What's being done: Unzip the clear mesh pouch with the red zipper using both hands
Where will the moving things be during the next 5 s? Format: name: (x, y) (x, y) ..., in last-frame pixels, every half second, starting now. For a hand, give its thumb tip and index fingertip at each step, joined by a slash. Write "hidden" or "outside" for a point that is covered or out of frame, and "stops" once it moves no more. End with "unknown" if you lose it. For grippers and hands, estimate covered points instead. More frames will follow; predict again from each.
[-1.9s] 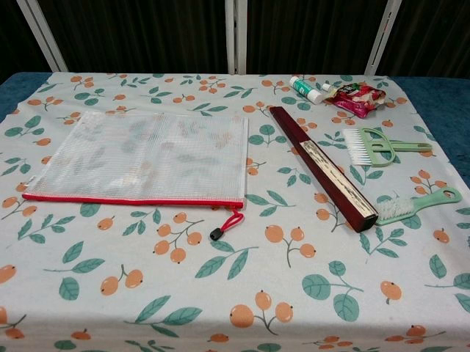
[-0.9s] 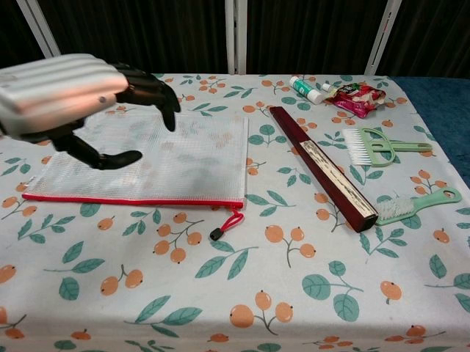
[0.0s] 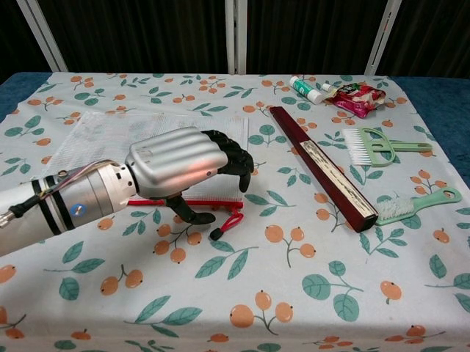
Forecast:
clear mesh pouch with red zipper: (149, 161) (149, 161) (149, 161) (149, 161) (149, 161) (149, 161) (148, 158) (135, 144) (128, 137) stops
left robot hand: (214, 218)/(242, 191) (222, 227)/(248, 204) (232, 229)/(251, 212) (235, 231)/(248, 219) (239, 230)/(242, 225) (238, 232)/(239, 227) (237, 205)/(238, 199) (215, 127)/(213, 121) (200, 82)/(195, 77) (188, 65)/(183, 61) (180, 59)/(175, 55)
right robot hand: outside outside outside outside outside outside outside (422, 88)/(383, 32) (319, 87)/(282, 45) (219, 95)/(191, 66) (202, 97)/(190, 81)

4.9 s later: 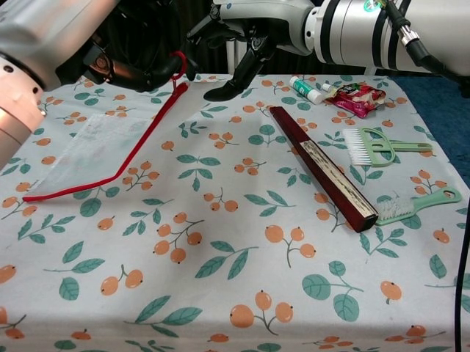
clear mesh pouch with red zipper: (126, 134) (126, 137) (137, 125) (152, 112) (176, 100) (192, 90) (216, 78) (253, 71) (273, 74) (258, 120) (243, 159)
left robot hand: (181, 59)/(175, 55) (177, 58)/(172, 54) (156, 56)/(151, 51) (138, 56)/(132, 51) (132, 67)/(127, 62) (137, 82)/(134, 75) (131, 111)/(128, 106) (116, 152)/(114, 147) (100, 160)/(97, 155) (76, 142)/(77, 108) (51, 132)/(46, 82)
right robot hand: (204, 96)/(190, 79) (195, 103)/(188, 87) (186, 80)/(185, 67) (181, 58)/(185, 47) (192, 38)/(198, 27) (204, 26)/(210, 15) (213, 15)/(220, 4) outside outside (275, 100)/(281, 90) (315, 149)/(318, 141)

